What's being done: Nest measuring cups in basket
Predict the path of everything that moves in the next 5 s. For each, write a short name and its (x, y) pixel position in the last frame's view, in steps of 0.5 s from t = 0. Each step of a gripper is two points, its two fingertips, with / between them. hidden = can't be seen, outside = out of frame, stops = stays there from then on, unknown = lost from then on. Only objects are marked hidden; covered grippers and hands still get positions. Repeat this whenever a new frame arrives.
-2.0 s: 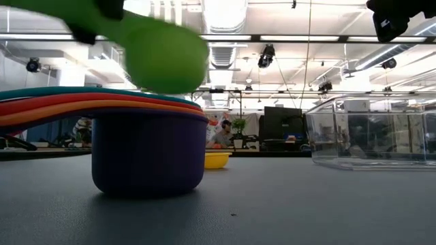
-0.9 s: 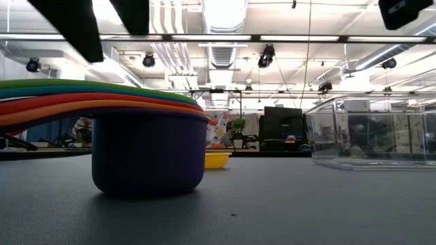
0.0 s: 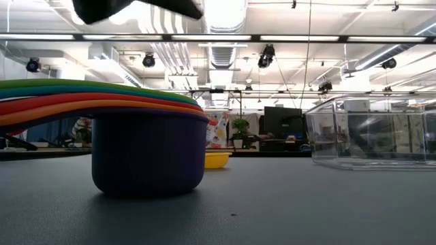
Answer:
robot's left gripper: (201, 12)/outside outside outside outside outside outside outside outside stops

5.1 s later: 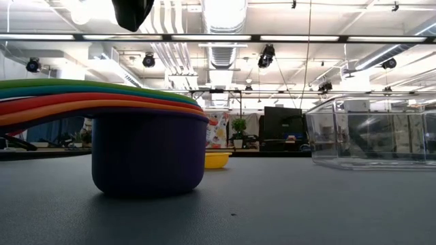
blue measuring cup: hidden hidden hidden hidden hidden hidden hidden hidden (405, 26) (399, 31) (349, 48)
robot's left gripper: outside outside outside outside outside outside outside outside (338, 19)/outside (355, 39)/(388, 21) (350, 44)/(370, 33)
robot's right gripper: outside outside outside outside outside outside outside (412, 53)/(411, 53) (396, 56)/(396, 56) (397, 61)/(397, 61) (398, 69)/(389, 72)

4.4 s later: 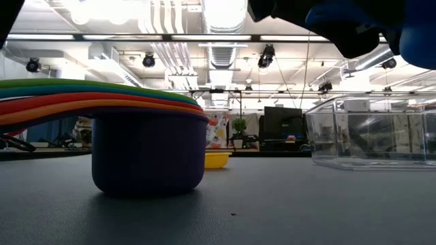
blue measuring cup: (409, 27) (359, 44) (310, 61) (228, 0) (191, 0) (159, 32) (136, 70) (130, 98) stops
robot's left gripper: (352, 38)/(391, 18) (358, 40)/(379, 28) (280, 67)/(294, 62) outside outside (108, 48)/(115, 28) (73, 89)/(79, 74) (85, 37)/outside (158, 74)/(174, 68) (191, 99)/(205, 96) (180, 128)/(194, 123)
robot's right gripper: (398, 60)/(398, 60) (398, 65)/(395, 65) (413, 41)/(371, 57) outside/(371, 11) (421, 2)/(377, 25) outside/(385, 20) outside/(385, 20) outside/(385, 20) outside/(384, 19) outside/(385, 20) outside/(383, 20)

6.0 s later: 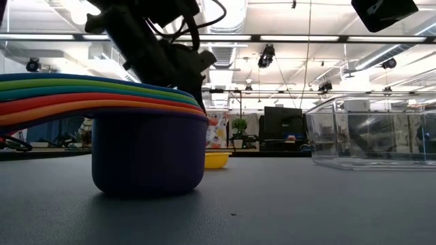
yellow measuring cup: (206, 159) (206, 159) (202, 157) (181, 134) (148, 98) (116, 63) (128, 84) (133, 91) (131, 90) (124, 85) (125, 82)
robot's left gripper: (191, 131)/(206, 126) (193, 153)/(208, 151) (200, 160)/(203, 160) (191, 115)/(191, 115) (134, 40)/(134, 40) (128, 70)/(128, 70) (139, 77)/(144, 74) (131, 73)/(136, 70) (69, 99)/(74, 97) (60, 110)/(66, 107) (43, 89)/(49, 87)
robot's right gripper: outside/(380, 21) outside/(380, 22) outside/(380, 22) (427, 1)/(381, 25) outside/(388, 28) outside/(387, 27) outside/(387, 26) outside/(387, 27) outside/(425, 44) outside outside

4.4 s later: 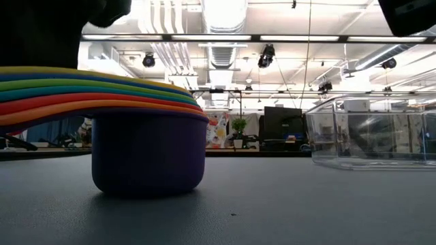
green measuring cup: (129, 108) (131, 106) (131, 106) (163, 106) (219, 112) (254, 120) (263, 125) stops
blue measuring cup: (129, 97) (131, 95) (131, 95) (165, 95) (223, 104) (258, 114) (265, 119) stops
yellow measuring cup: (124, 86) (125, 82) (125, 82) (164, 83) (227, 95) (263, 109) (269, 115) stops
teal measuring cup: (128, 117) (128, 117) (128, 117) (149, 118) (205, 122) (246, 127) (256, 130) stops
red measuring cup: (129, 127) (129, 127) (129, 127) (149, 128) (203, 131) (242, 134) (253, 136) stops
orange measuring cup: (131, 137) (131, 137) (131, 137) (151, 139) (201, 140) (239, 142) (250, 142) stops
purple measuring cup: (136, 150) (136, 150) (136, 150) (153, 152) (197, 152) (233, 151) (245, 150) stops
robot's left gripper: (55, 119)/(61, 117) (61, 90)/(66, 87) (7, 116)/(13, 115) (43, 155)/(49, 153) (166, 141)/(174, 138) (229, 132)/(235, 130) (243, 128)/(248, 126) (220, 37)/(225, 35) (213, 18)/(217, 15) outside outside
robot's right gripper: outside outside outside outside outside outside outside outside/(367, 15) (350, 39)/(317, 66) (332, 63)/(305, 84) (295, 90)/(286, 104)

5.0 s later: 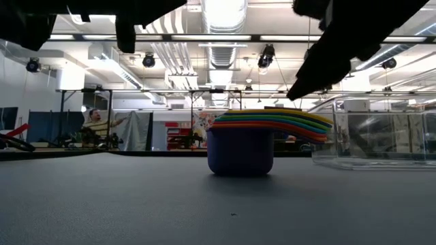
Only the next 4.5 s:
green measuring cup: (263, 125) (263, 125) (263, 125) (263, 125) (263, 125) (263, 125) (261, 125) (258, 125) (255, 125) (253, 125)
blue measuring cup: (266, 119) (266, 119) (266, 119) (266, 119) (266, 119) (266, 119) (264, 120) (261, 120) (258, 120) (256, 120)
yellow measuring cup: (270, 115) (270, 115) (270, 115) (270, 115) (270, 115) (270, 115) (268, 116) (265, 116) (261, 117) (260, 117)
clear plastic basket: (381, 132) (381, 132) (381, 132) (381, 132) (374, 132) stops
robot's left gripper: outside (184, 15)/(186, 12) (183, 25)/(184, 23) (171, 32)/(173, 29) (172, 34)/(173, 31) stops
robot's right gripper: (295, 90)/(286, 104) (268, 108)/(271, 118) (267, 106)/(269, 116) (266, 113)/(271, 123) (265, 119)/(269, 128) (270, 103)/(274, 115) (271, 139)/(276, 133) (263, 111)/(271, 112) (268, 133)/(276, 129) (266, 137)/(273, 137)

